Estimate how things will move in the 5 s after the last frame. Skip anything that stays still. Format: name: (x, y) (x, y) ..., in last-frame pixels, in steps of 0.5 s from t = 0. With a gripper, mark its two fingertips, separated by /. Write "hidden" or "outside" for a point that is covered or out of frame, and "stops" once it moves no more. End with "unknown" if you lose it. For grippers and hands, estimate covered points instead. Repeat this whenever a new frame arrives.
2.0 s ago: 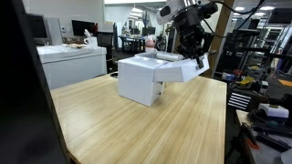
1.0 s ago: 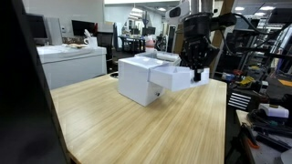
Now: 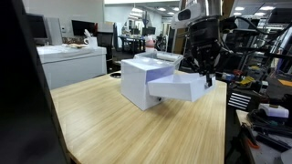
white plastic drawer: (181, 86) (181, 89) (178, 88) (177, 85) (176, 81) (175, 80) (175, 78) (175, 77) (173, 76) (171, 76) (169, 76)
gripper: (207, 86)/(209, 86) (209, 88)/(210, 88) (205, 89)/(206, 89) (204, 86)/(206, 86) (203, 82)/(204, 82) (203, 81)/(204, 81) (201, 79)/(202, 79) (199, 79)/(200, 80) (195, 80)/(196, 80) (193, 80)/(194, 80) (187, 81)/(188, 81)

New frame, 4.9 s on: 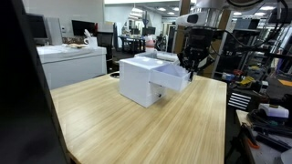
gripper: (189, 80)/(190, 81) (183, 80)/(184, 81) (180, 80)/(183, 81) (174, 75)/(188, 80) (169, 54)/(188, 59) (160, 43)/(168, 46) (158, 51)/(158, 54) (161, 59)/(156, 60) (165, 65)/(156, 66) (168, 69)/(158, 70) (168, 70)/(157, 71)

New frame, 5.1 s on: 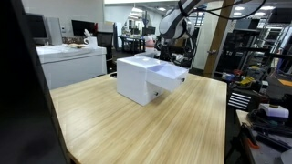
yellow toy brick: hidden hidden hidden hidden hidden (154, 51) (154, 55) (158, 59) (165, 63) (168, 66) (171, 69)
gripper: (168, 71)/(157, 71) (168, 73)/(162, 73) (169, 72)/(163, 72) (166, 61)/(161, 60) (162, 53)/(157, 52) (155, 51)/(150, 50) (153, 56)/(149, 55) (158, 59)/(155, 58) (168, 66)/(165, 66) (172, 70)/(170, 70) (173, 70)/(170, 71)

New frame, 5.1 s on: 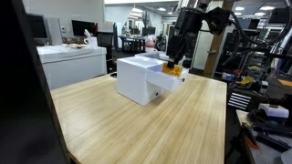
gripper: (172, 70)/(169, 71) (169, 70)/(166, 70) (166, 72)/(162, 73) (167, 68)/(159, 68) (164, 48)/(154, 44) (164, 46)/(155, 44) (161, 59)/(154, 60) (160, 65)/(155, 67) (158, 70)/(156, 72) (158, 69)/(157, 71) (155, 56)/(152, 58)

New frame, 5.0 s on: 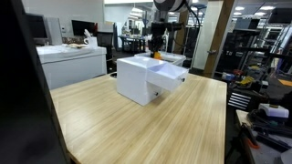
yellow, orange and green brick stack: (157, 59) (159, 55) (167, 59) hidden hidden hidden hidden hidden hidden hidden (161, 50)
gripper: (155, 56)/(152, 58) (156, 50)/(153, 51) (169, 54)/(166, 57) (168, 64)/(165, 66) (160, 71)/(156, 72) (160, 71)/(157, 72) (168, 69)/(164, 70) (170, 69)/(164, 70) (168, 69)/(164, 70) (166, 64)/(162, 65) (164, 49)/(160, 49)

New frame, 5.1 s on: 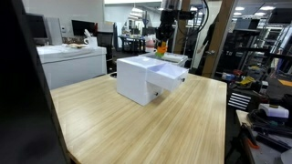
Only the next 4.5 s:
yellow, orange and green brick stack: (161, 50) (158, 47) (160, 49) (168, 52) (178, 55) (180, 60) (177, 65) (173, 71) stops
gripper: (164, 45)/(160, 46) (160, 41)/(157, 41) (163, 46)/(160, 44) (173, 46)/(171, 43) (184, 53)/(182, 49) (184, 58)/(183, 54) (180, 63)/(178, 59) (176, 65)/(173, 58) (176, 65)/(172, 54) (173, 67)/(171, 61)

